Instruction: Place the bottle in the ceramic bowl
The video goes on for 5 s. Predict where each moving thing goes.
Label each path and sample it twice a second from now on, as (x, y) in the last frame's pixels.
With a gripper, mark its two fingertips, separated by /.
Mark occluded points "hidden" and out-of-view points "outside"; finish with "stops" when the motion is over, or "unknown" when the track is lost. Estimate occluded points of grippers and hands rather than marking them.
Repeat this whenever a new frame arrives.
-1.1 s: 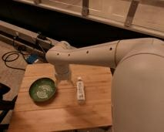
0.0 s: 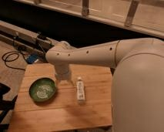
robot's right gripper: (58, 87)/(74, 85) (58, 87)/(74, 85) (58, 87)/(74, 85) (59, 84)/(74, 82) (68, 77)/(83, 75) (75, 82)/(90, 80) (75, 82)/(89, 80) (72, 85)/(86, 81) (74, 88)/(87, 85) (76, 91)/(89, 89) (76, 94)/(86, 92)

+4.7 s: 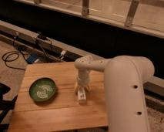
white labeled plastic bottle: (81, 91) (82, 91) (82, 91) (78, 88) (72, 83) (71, 82) (65, 81) (54, 79) (42, 78) (35, 77) (35, 77)
robot's right gripper: (76, 92)/(88, 90) (78, 93)/(84, 93) (81, 93)/(82, 92) (78, 90)/(79, 90) (73, 85)/(74, 84) (73, 85)/(74, 84) (64, 81)/(65, 81) (42, 82)/(43, 81) (35, 80)/(36, 78) (31, 83)/(40, 74) (29, 86)/(42, 72)

